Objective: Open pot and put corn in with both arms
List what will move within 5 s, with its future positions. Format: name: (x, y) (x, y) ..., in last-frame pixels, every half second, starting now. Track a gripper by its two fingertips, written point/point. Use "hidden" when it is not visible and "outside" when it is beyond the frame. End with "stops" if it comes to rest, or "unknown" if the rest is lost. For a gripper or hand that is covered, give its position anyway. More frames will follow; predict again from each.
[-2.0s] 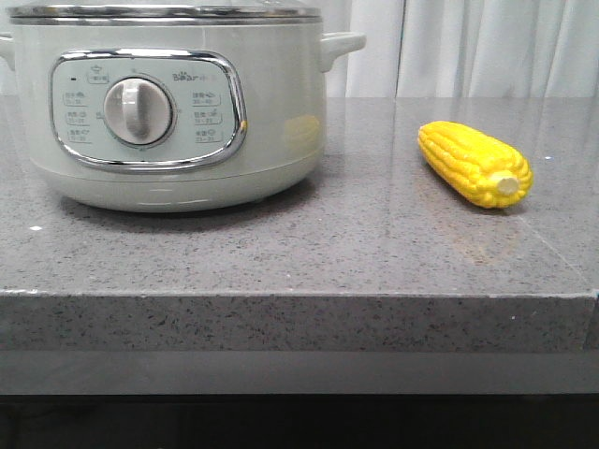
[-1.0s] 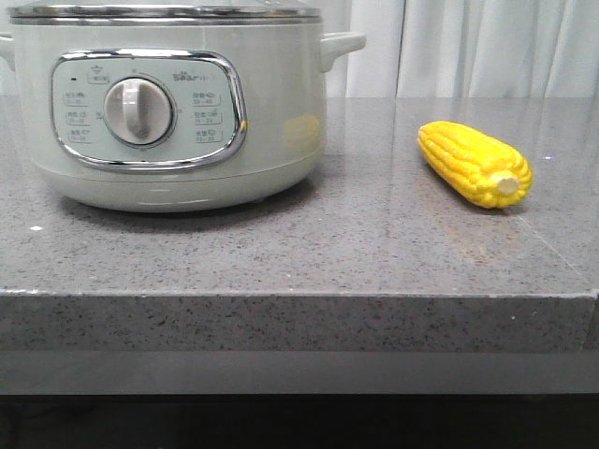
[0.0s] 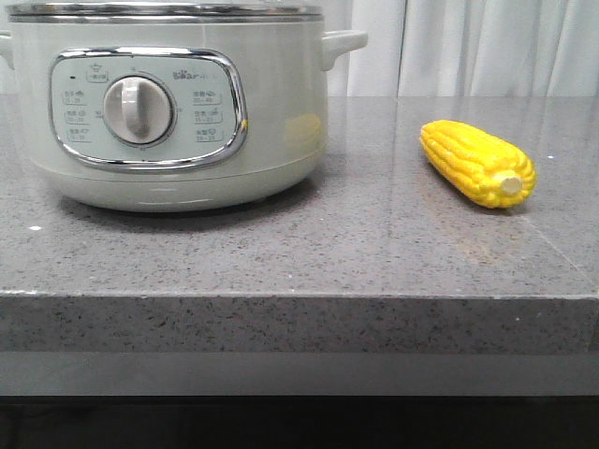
robot's right gripper: outside outside outside outside outside outside outside outside outside outside (504, 87)/(568, 94)

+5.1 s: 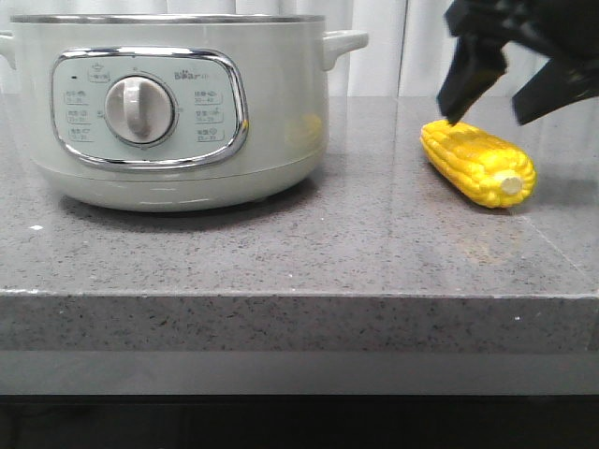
yellow corn cob: (475, 163) (475, 155) hidden (187, 9) hidden hidden hidden hidden hidden hidden hidden
robot's right gripper: (478, 101)/(537, 109) (456, 129)/(493, 136) outside outside outside outside outside outside outside outside outside

